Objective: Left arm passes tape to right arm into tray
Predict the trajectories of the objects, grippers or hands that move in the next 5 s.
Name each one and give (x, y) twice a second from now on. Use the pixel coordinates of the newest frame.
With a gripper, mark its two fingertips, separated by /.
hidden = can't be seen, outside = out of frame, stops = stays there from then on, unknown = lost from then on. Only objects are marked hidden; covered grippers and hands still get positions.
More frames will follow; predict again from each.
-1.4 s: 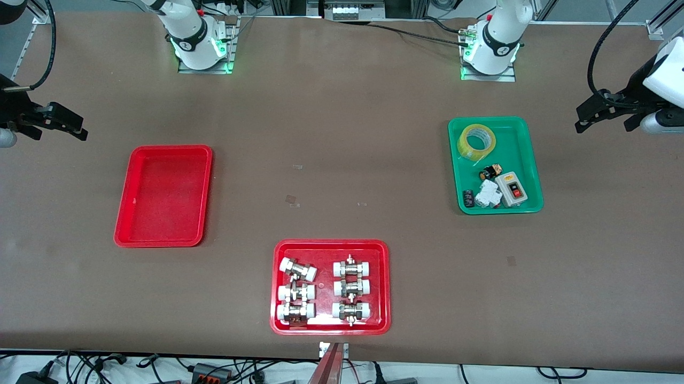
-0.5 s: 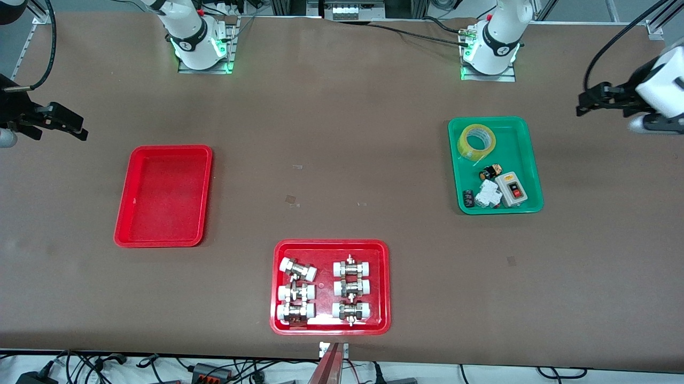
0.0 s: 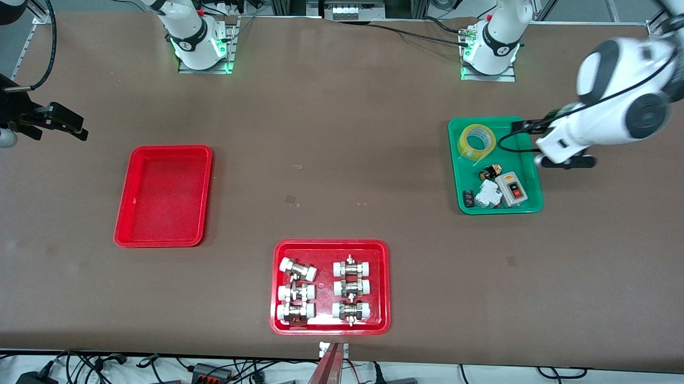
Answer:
yellow tape roll: (477, 142) (477, 142) (477, 142) (477, 142) (480, 144) (476, 145) (399, 115) (328, 93) (325, 104) (322, 116) (325, 118)
robot's left gripper: (515, 129)/(548, 129) (484, 139)/(512, 139) (478, 141)/(503, 140) (487, 140)/(493, 140) (491, 143)/(497, 143) (491, 146)/(498, 147) (417, 122)/(423, 125) (343, 98)/(351, 102) (334, 117)/(341, 119) (337, 120)/(344, 122) (340, 119)/(347, 121)
robot's right gripper: (42, 136)/(84, 137) (42, 136)/(84, 137) (42, 136)/(84, 137) (42, 136)/(84, 137) (42, 136)/(84, 137) (42, 136)/(84, 137) (72, 142)/(112, 140) (189, 151)/(218, 139) (257, 129)/(282, 110) (285, 124)/(312, 104) (293, 125)/(319, 107)

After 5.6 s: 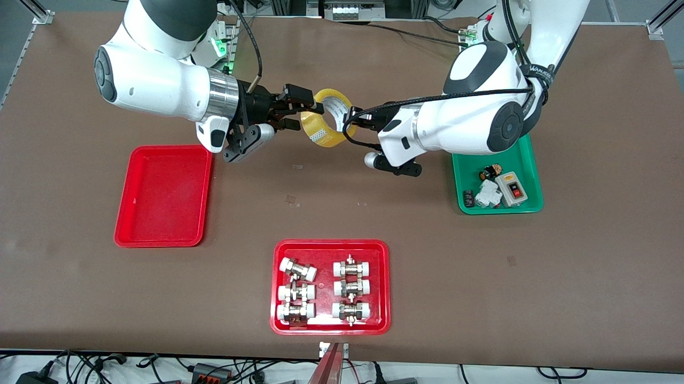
yellow tape roll: (328, 117) (328, 117) (328, 118) (322, 127) (250, 158) (172, 191) (166, 186) (166, 187) stops
robot's left gripper: (344, 119)/(351, 121) (344, 119)/(351, 121) (344, 118)/(351, 120) (376, 113)/(402, 120) (451, 143)/(484, 151) (519, 143)/(554, 159) (574, 127)/(617, 144) (581, 98)/(631, 107) (574, 98)/(623, 102) (594, 104)/(643, 106) (603, 107)/(650, 108)
robot's right gripper: (300, 126)/(322, 110) (311, 120)/(326, 110) (311, 120)/(326, 110) (305, 128)/(320, 119) (220, 181)/(230, 179) (156, 189)/(160, 191) (154, 184)/(157, 184) (160, 187)/(163, 188) (156, 186)/(162, 186) (141, 194)/(159, 189) (85, 189)/(113, 187)

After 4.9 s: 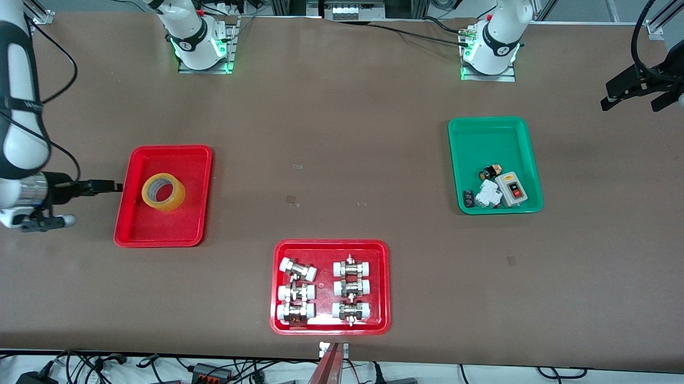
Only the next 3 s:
robot's left gripper: (603, 107)/(650, 108) (599, 110)/(646, 112) (596, 115)/(641, 117) (595, 115)/(641, 117) (589, 114)/(636, 117) (594, 115)/(642, 117) (595, 115)/(643, 116)
robot's right gripper: (96, 192)/(122, 188) (75, 178)/(113, 180) (29, 186)/(71, 189) (10, 186)/(56, 188) (31, 160)/(74, 162) (34, 143)/(76, 145) (37, 138)/(79, 139)

